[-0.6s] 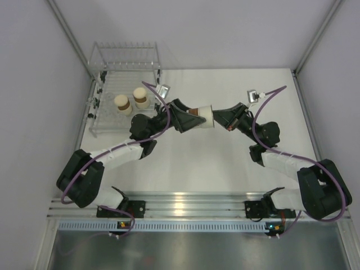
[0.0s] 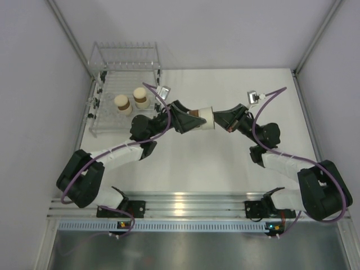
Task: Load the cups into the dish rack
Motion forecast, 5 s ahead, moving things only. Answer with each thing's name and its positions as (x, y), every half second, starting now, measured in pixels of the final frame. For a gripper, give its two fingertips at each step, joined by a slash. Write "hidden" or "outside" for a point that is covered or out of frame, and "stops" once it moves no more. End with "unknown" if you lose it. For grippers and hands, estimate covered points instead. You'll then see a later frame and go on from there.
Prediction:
cream cup with brown band: (202, 119) (187, 112) (171, 105) (145, 99) (142, 105) (140, 110) (142, 113) (143, 115) stops
robot's left gripper: (207, 116)/(206, 120) (193, 111)/(200, 119) (163, 105)/(176, 108) (139, 103)/(151, 99) (128, 105)/(143, 102) (132, 111)/(147, 110) (134, 115)/(149, 114) (135, 118)/(150, 117) (135, 119)/(150, 118) (133, 119)/(151, 117) (129, 105)/(148, 104)
robot's right gripper: (209, 113)/(209, 113) (212, 112)/(212, 110) (213, 112)/(214, 111) (222, 112)/(224, 111) stops

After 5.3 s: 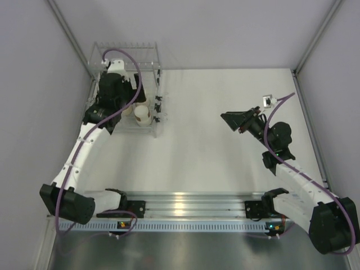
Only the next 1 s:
robot's left gripper: (122, 92)/(143, 90) (143, 101)/(160, 107) (145, 100)/(162, 107)
robot's right gripper: (222, 113)/(226, 112) (226, 114)/(233, 113) (228, 114)/(235, 114)

